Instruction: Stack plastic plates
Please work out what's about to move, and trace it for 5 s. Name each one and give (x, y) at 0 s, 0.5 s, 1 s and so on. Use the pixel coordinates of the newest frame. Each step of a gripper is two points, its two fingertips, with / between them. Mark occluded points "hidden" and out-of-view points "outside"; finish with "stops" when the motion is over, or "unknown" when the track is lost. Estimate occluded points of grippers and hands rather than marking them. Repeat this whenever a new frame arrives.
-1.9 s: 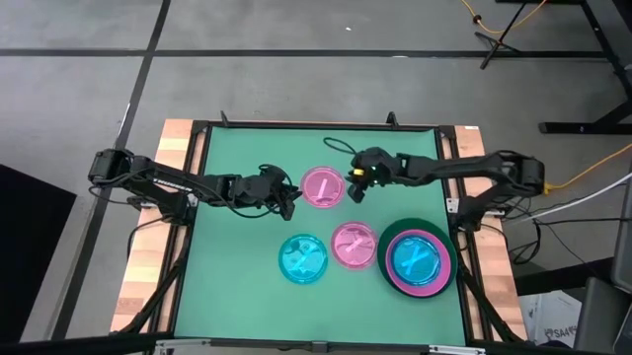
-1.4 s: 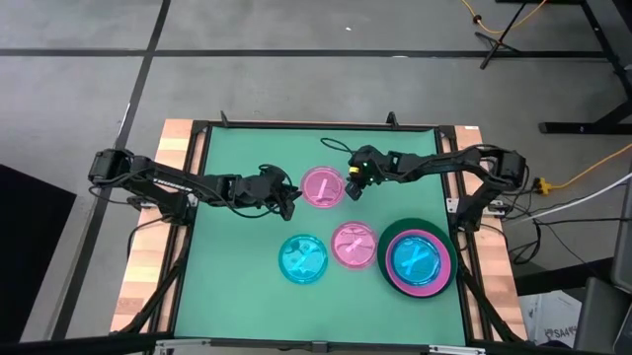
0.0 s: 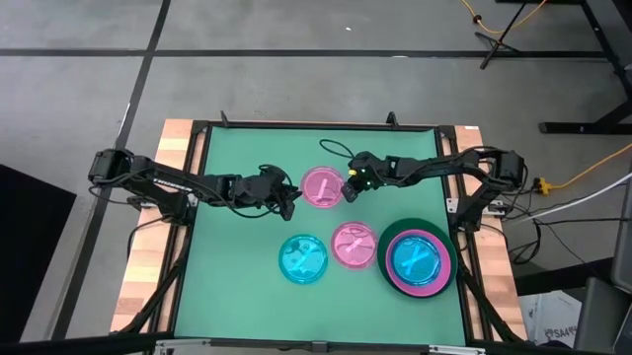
translucent pink plate: (323, 186) (322, 186) (322, 186) (321, 188) (321, 189) (321, 189) (321, 189) (323, 194) (326, 203) (325, 201) (324, 196)

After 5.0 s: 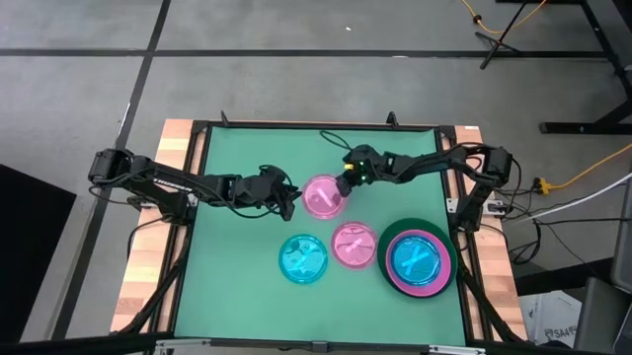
translucent pink plate: (324, 196) (325, 199) (321, 200) (320, 194) (340, 208) (364, 228) (396, 253) (418, 263) (417, 260) stops
robot's left gripper: (298, 189)/(301, 193) (298, 189)/(301, 193) (298, 189)/(301, 193) (298, 189)/(301, 193) (299, 199)/(302, 204) (299, 215)/(301, 220) stops
robot's right gripper: (337, 179)/(337, 179) (337, 181)/(337, 181) (332, 180)/(332, 180) (331, 172)/(331, 172) (342, 176)/(342, 176) (365, 200)/(365, 200) (392, 238)/(392, 238) (411, 240)/(411, 240) (410, 235)/(410, 235) (404, 233)/(403, 233) (405, 235)/(404, 231)

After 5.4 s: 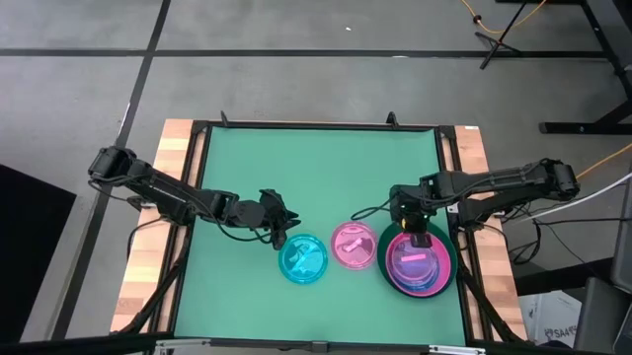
translucent pink plate: (413, 260) (413, 260) (414, 263) (417, 276) (417, 281) stops
translucent blue plate: (415, 266) (415, 266) (416, 269) (419, 283) stops
opaque pink plate: (418, 262) (418, 262) (418, 265) (422, 279) stops
large dark green plate: (417, 257) (417, 257) (417, 260) (419, 272) stops
robot's left gripper: (298, 216)/(300, 221) (298, 216)/(300, 221) (298, 216)/(300, 221) (298, 216)/(300, 221) (298, 216)/(300, 221) (298, 216)/(300, 221) (298, 216)/(300, 221) (298, 216)/(300, 221) (289, 222)/(292, 226) (282, 236)/(285, 240) (279, 243)/(282, 246)
robot's right gripper: (404, 233)/(403, 229) (402, 221)/(401, 217) (403, 233)/(403, 229) (409, 248)/(407, 243) (405, 243)/(404, 239) (405, 250)/(404, 246) (408, 261)/(407, 256) (406, 262)/(405, 257) (386, 254)/(385, 249) (372, 247)/(370, 242) (361, 252)/(358, 248)

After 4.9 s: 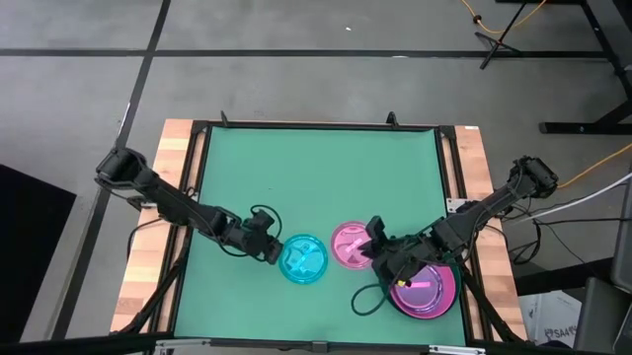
translucent blue plate: (303, 258) (304, 258) (305, 258) (306, 257) (306, 257) (306, 257) (304, 264) (310, 263) (316, 262) (318, 259) (319, 257)
robot's left gripper: (279, 242)/(282, 245) (278, 247)/(282, 250) (278, 249)/(282, 252) (281, 253)/(285, 256) (282, 253)/(286, 256) (284, 253)/(287, 255) (286, 253)/(286, 253) (294, 247)/(294, 247) (302, 244)/(302, 244) (305, 239)/(305, 239) (305, 238)/(305, 238)
robot's right gripper: (361, 251)/(359, 247) (361, 252)/(359, 248) (361, 252)/(359, 248) (361, 252)/(359, 248) (361, 252)/(359, 248) (361, 252)/(359, 248) (360, 250)/(358, 245) (350, 227)/(349, 215) (340, 219)/(340, 206) (329, 229)/(330, 217) (326, 234)/(326, 222)

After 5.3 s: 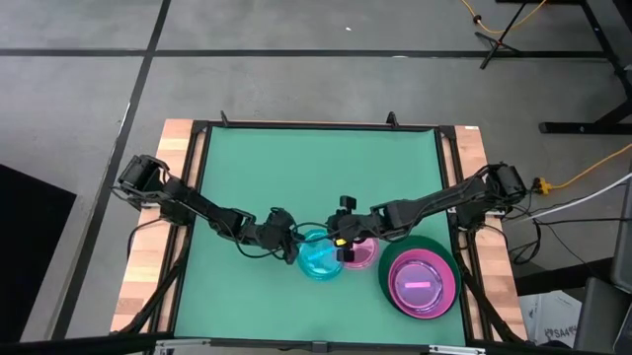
translucent blue plate: (320, 255) (321, 253) (321, 251) (321, 251) (321, 251) (321, 251) (322, 251) (333, 260) (337, 267) (352, 287) (392, 285)
robot's right gripper: (325, 235)/(326, 223) (329, 234)/(330, 224) (331, 234)/(332, 226) (331, 235)/(332, 227) (331, 235)/(332, 227) (331, 232)/(332, 230) (331, 231)/(331, 231) (335, 236)/(335, 236) (336, 242)/(336, 242) (342, 254)/(342, 254) (387, 265)/(387, 265)

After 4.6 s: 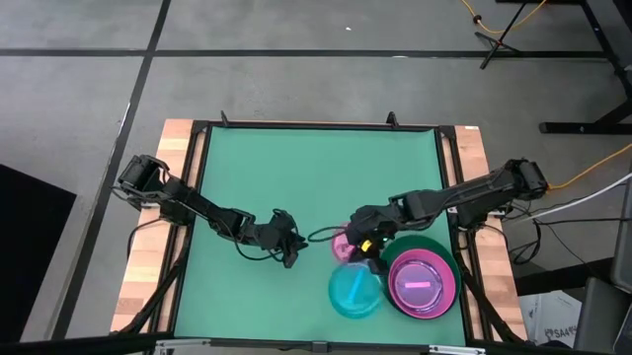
translucent blue plate: (355, 291) (401, 283) (418, 282) stops
robot's right gripper: (348, 260)/(348, 259) (397, 263)/(397, 263) (402, 258)/(402, 258) (402, 270)/(402, 270) (400, 268)/(400, 267) (403, 273)/(400, 268) (396, 268)/(393, 263) (371, 268)/(369, 262) (357, 237)/(356, 231) (355, 216)/(355, 211) (355, 223)/(355, 218)

